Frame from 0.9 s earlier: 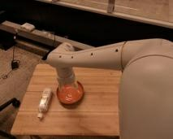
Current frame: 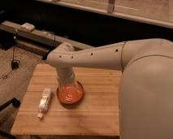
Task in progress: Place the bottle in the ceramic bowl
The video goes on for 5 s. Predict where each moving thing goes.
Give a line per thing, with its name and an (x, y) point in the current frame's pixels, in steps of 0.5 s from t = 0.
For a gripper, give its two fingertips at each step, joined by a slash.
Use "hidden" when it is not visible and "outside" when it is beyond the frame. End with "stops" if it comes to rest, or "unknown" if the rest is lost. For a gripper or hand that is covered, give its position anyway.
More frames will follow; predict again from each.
robot's right gripper: (61, 92)/(78, 90) (61, 92)/(78, 90) (61, 92)/(78, 90) (61, 92)/(78, 90) (60, 93)/(76, 91) (45, 96)/(63, 93) (37, 99)/(54, 94) (36, 102)/(53, 98) (36, 104)/(52, 100) (34, 104)/(50, 100) (34, 104)/(50, 100)

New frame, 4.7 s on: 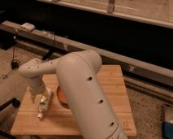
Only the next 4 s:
clear plastic bottle with white cap: (45, 102) (44, 102) (43, 102) (42, 101) (46, 93) (58, 86) (65, 86) (68, 87) (71, 88)
robot's right gripper: (33, 105)/(49, 100) (34, 104)/(49, 100) (35, 105)/(49, 101) (40, 103)/(44, 102) (44, 93)/(45, 93) (59, 85)/(61, 85) (61, 86)/(74, 86) (60, 86)/(78, 86) (60, 86)/(78, 86)

